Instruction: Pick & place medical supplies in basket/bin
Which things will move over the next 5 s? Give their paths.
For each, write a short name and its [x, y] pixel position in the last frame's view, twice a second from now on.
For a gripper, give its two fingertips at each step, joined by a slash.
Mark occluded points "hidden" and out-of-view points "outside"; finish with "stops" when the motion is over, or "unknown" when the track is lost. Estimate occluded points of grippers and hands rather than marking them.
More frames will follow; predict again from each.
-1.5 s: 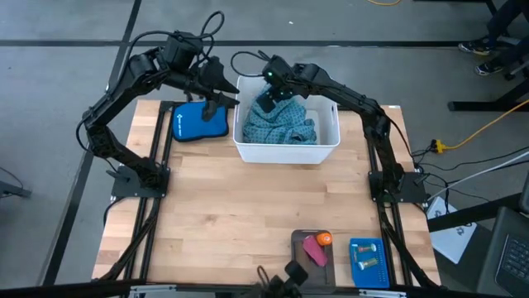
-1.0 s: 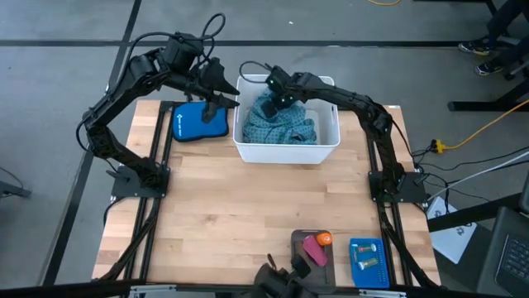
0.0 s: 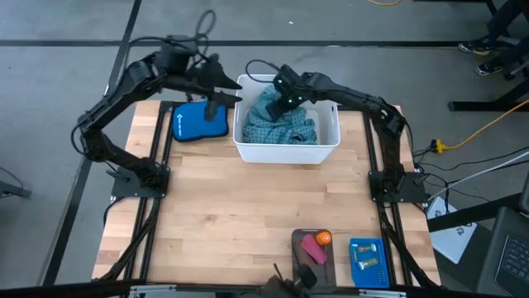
robot's left gripper: [244, 90]/[243, 101] [182, 75]/[183, 87] [98, 100]/[101, 111] [129, 131]/[131, 141] [158, 131]/[159, 140] [168, 120]/[172, 128] [172, 124]/[175, 132] [176, 151]/[173, 161] [174, 137]/[174, 147] [196, 137]/[196, 145] [205, 142]/[205, 149]
robot's right gripper: [280, 108]/[280, 108] [260, 100]/[260, 100] [248, 144]/[248, 144] [249, 170]/[249, 169] [253, 192]/[253, 191] [271, 180]/[271, 179] [271, 178]/[271, 177] [273, 199]/[273, 198] [294, 189]/[294, 188] [318, 179]/[318, 178] [318, 179]/[318, 179]

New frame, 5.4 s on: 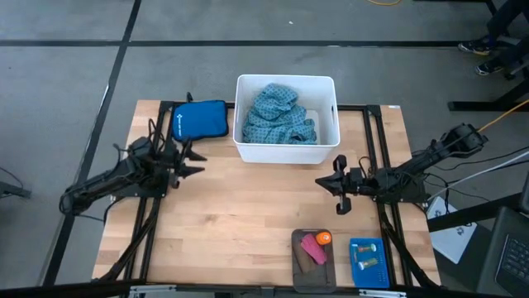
robot's left gripper: [207, 157]/[204, 166] [205, 182]/[201, 190] [196, 180]/[195, 190] [196, 182]/[195, 192] [195, 186]/[193, 196] [193, 185]/[192, 195] [182, 214]/[175, 223] [193, 205]/[188, 215] [200, 195]/[196, 204] [200, 197]/[195, 206] [203, 199]/[199, 208]
robot's right gripper: [316, 181]/[316, 180] [311, 185]/[311, 185] [324, 183]/[324, 182] [338, 179]/[338, 179] [353, 164]/[353, 163] [337, 177]/[337, 176] [337, 175]/[337, 175] [334, 179]/[334, 178] [333, 180]/[333, 180] stops

